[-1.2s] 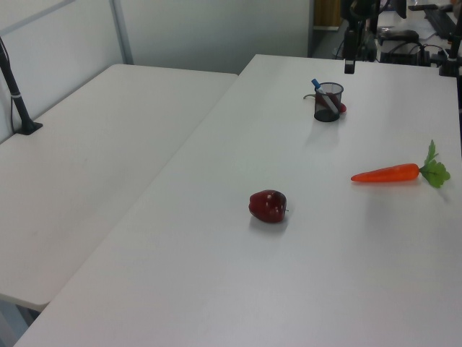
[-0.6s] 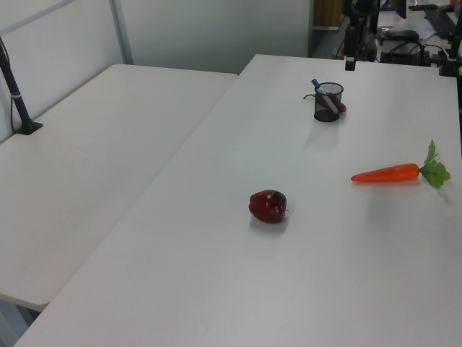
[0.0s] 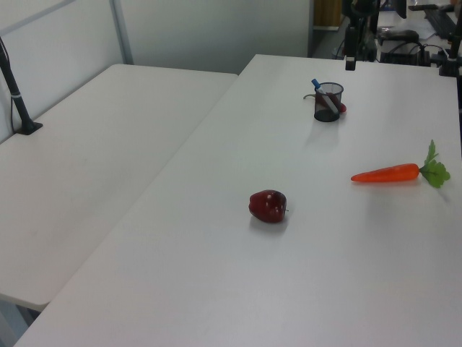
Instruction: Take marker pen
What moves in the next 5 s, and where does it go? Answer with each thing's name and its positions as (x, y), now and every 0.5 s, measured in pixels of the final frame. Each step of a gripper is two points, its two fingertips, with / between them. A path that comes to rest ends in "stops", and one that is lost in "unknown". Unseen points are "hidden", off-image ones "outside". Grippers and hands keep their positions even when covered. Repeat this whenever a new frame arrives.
blue and white marker pen: (326, 98) (326, 98) (326, 98) (326, 98) (326, 98) (326, 98) (326, 98) (325, 94) (323, 81) (318, 60) (309, 69)
gripper: (356, 54)/(349, 69) (351, 51)/(343, 66) (344, 49)/(336, 62) (335, 57)/(327, 71) (322, 67)/(316, 78) (318, 80)/(313, 89) (316, 83)/(313, 88) (314, 81)/(313, 84) (312, 67)/(311, 69) (311, 36)/(309, 38) (296, 43)/(293, 44)

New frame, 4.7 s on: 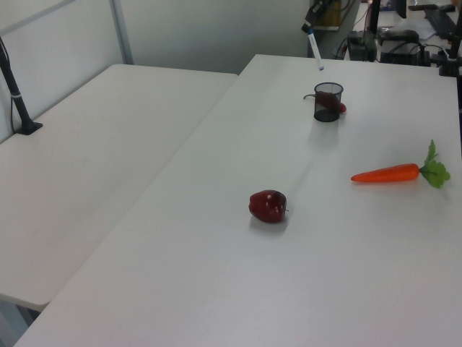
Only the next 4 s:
blue and white marker pen: (315, 49) (304, 87) (316, 122) (319, 147) (319, 160) (309, 177) (303, 188) (300, 194) (303, 189)
gripper: (307, 29)/(304, 31) (292, 65)/(290, 67) (298, 104)/(297, 107) (299, 132)/(298, 134) (300, 146)/(299, 149) (302, 132)/(294, 146) (311, 100)/(303, 114) (340, 59)/(332, 72) (351, 45)/(343, 60)

